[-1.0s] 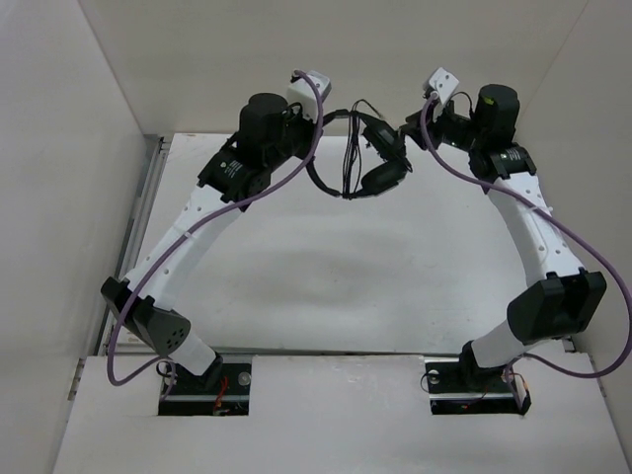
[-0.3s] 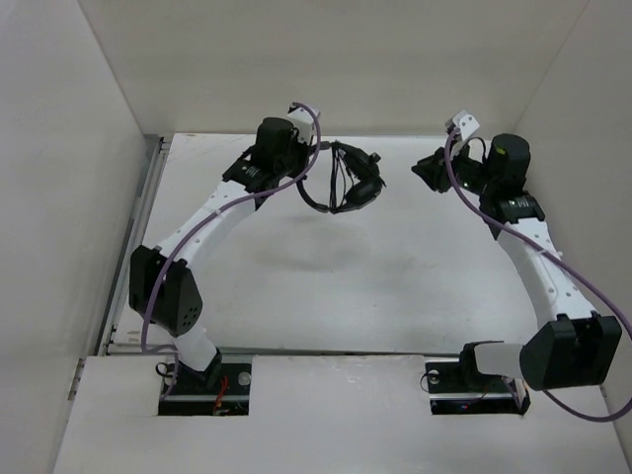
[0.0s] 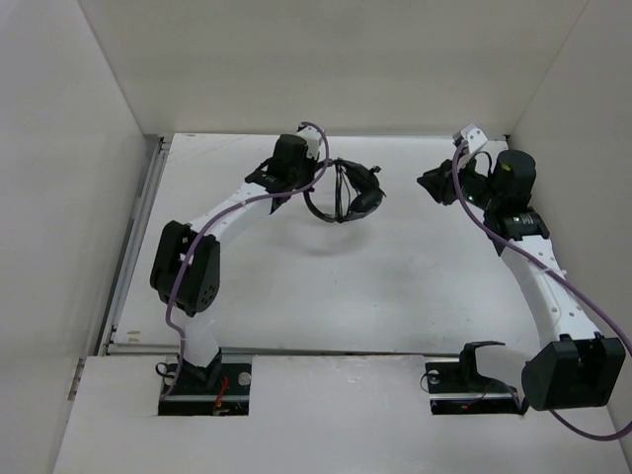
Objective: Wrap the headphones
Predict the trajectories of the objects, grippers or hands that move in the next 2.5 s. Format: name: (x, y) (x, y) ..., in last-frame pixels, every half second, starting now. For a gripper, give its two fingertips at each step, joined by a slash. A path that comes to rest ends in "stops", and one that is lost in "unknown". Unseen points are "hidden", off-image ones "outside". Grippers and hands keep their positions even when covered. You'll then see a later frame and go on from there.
black headphones with cable: (344, 191) (345, 202) (344, 209) stops
robot's left gripper: (310, 176)/(313, 177) (312, 190)/(316, 191) (311, 197)/(317, 199) (306, 195)/(322, 199) (256, 130)/(295, 140) (173, 190)/(213, 186)
robot's right gripper: (418, 177)/(423, 173) (426, 178)/(432, 174) (429, 180)/(434, 177) (431, 180)/(437, 176) (476, 173)/(487, 171) (486, 208)/(520, 211)

